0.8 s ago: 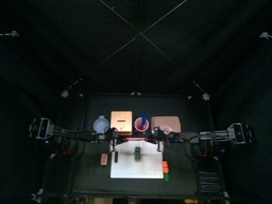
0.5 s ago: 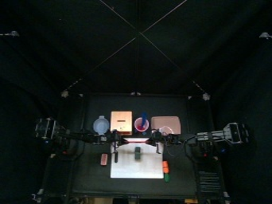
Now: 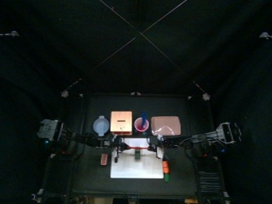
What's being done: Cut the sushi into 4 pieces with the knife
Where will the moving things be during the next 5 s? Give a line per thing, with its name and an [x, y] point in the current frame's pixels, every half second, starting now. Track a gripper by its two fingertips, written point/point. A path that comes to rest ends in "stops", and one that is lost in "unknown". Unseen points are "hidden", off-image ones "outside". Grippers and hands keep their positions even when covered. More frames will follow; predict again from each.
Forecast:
red knife: [138, 148] [139, 148] [139, 148] [138, 149] [138, 150] [138, 150] [138, 151] [138, 152] [138, 153] stops
robot's left gripper: [130, 147]/[130, 148] [131, 147]/[131, 148] [131, 147]/[131, 148] [130, 148]/[130, 149] [130, 149]/[130, 149] [131, 146]/[131, 146] [131, 149]/[131, 149] [131, 152]/[131, 152] [130, 152]/[130, 153] [130, 151]/[130, 152] [130, 154]/[130, 154]
robot's right gripper: [148, 150]/[148, 150] [148, 150]/[148, 149] [147, 151]/[147, 150] [147, 152]/[147, 152] [147, 153]/[147, 153] [146, 150]/[146, 150] [146, 151]/[146, 151] [146, 154]/[146, 154] [146, 154]/[146, 154] [147, 155]/[147, 154] [146, 157]/[146, 157]

